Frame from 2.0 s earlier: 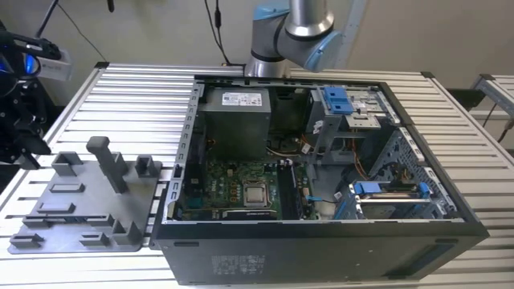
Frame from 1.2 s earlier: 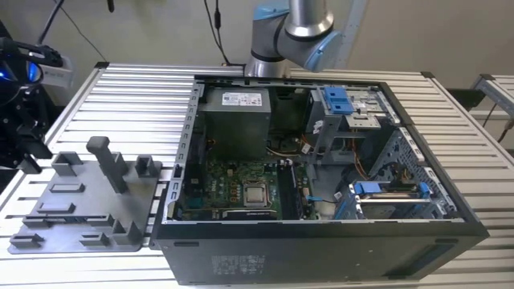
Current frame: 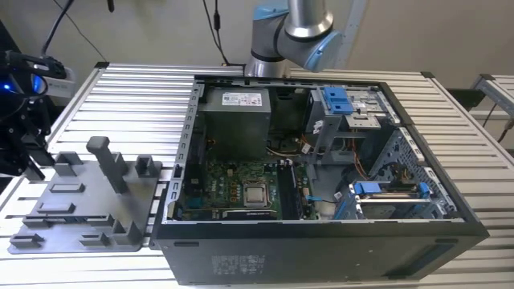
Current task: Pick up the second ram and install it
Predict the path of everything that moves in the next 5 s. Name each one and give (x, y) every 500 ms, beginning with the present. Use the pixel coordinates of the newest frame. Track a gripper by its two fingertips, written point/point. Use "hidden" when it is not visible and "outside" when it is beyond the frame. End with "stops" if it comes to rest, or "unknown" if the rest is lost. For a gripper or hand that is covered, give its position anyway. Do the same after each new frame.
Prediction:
gripper: (47, 168)/(39, 182) (49, 170)/(40, 184) (50, 173)/(42, 187) (52, 177)/(44, 191) (53, 181)/(45, 195) (55, 186)/(47, 200) (57, 190)/(49, 204) (59, 193)/(52, 208) (59, 195)/(52, 209) (60, 198)/(53, 212) (62, 201)/(56, 215)

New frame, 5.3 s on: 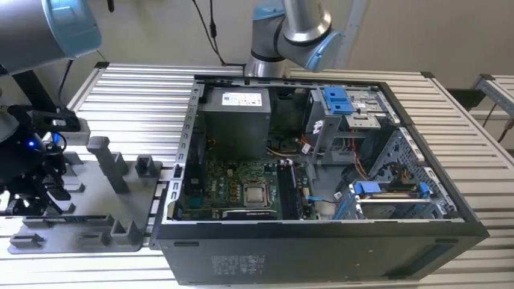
gripper: (64, 202)/(57, 216) (66, 205)/(60, 219) (69, 207)/(62, 221) (70, 209)/(64, 223) (71, 211)/(66, 225) (72, 212)/(67, 226) stops

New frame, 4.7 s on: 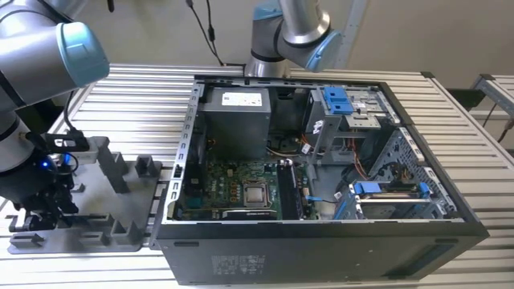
RAM stick: (67, 219) (67, 219) (67, 218) (67, 218) (67, 218) (67, 218) (67, 217) (65, 215) (63, 213) (61, 212) (60, 210)
gripper: (72, 215)/(67, 229) (72, 218)/(68, 227) (71, 220)/(69, 225) (70, 221)/(69, 223) (70, 221)/(69, 223) (70, 221)/(69, 223) (70, 221)/(69, 223) (68, 218)/(67, 221) (66, 217)/(65, 219) (64, 215)/(63, 217) (63, 213)/(62, 216)

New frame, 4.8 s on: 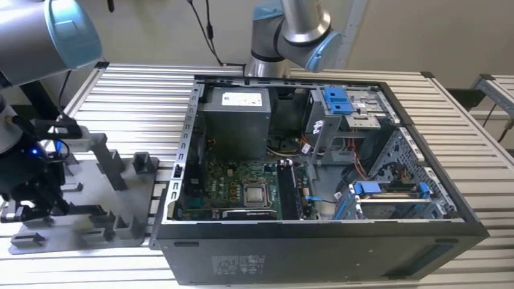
RAM stick: (60, 210) (59, 209) (57, 207) (55, 204) (53, 201) (51, 199) (50, 197) (49, 196) (47, 194) (45, 191) (40, 185)
gripper: (63, 214)/(62, 216) (62, 213)/(61, 215) (60, 210)/(59, 213) (57, 207)/(56, 210) (55, 205)/(54, 207) (53, 202)/(52, 205) (51, 201)/(50, 203) (51, 200)/(50, 202) (50, 198)/(49, 200) (47, 195)/(45, 197) (40, 188)/(39, 190)

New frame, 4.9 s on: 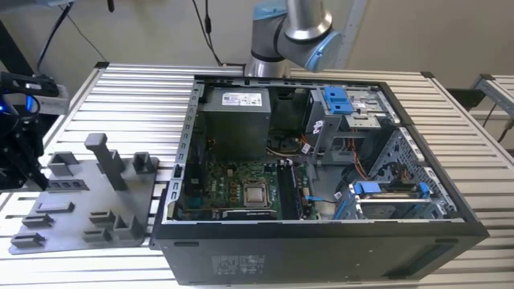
RAM stick: (41, 186) (37, 181) (33, 175) (28, 169) (23, 165) (18, 158) (13, 152) (8, 146) (5, 143) (5, 141) (9, 140)
gripper: (42, 189)/(40, 192) (36, 184)/(35, 186) (32, 179)/(30, 181) (27, 173)/(25, 176) (22, 168)/(20, 171) (17, 163)/(15, 165) (11, 156)/(9, 159) (5, 150)/(3, 153) (0, 145)/outside (0, 145)/outside (6, 145)/(4, 147)

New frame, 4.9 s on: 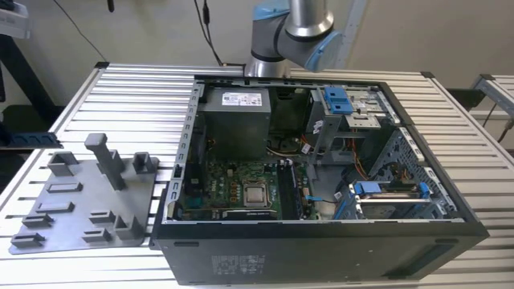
RAM stick: (7, 140) (18, 140) (31, 140) (45, 140) (60, 140) (74, 140) (90, 140) (106, 140) (121, 140) (138, 140) (156, 140)
gripper: (4, 145)/(3, 148) (15, 145)/(13, 147) (29, 145)/(27, 147) (43, 144)/(42, 147) (59, 144)/(57, 147) (74, 144)/(73, 146) (90, 144)/(89, 146) (107, 143)/(106, 146) (124, 143)/(123, 146) (141, 143)/(141, 145) (159, 143)/(158, 145)

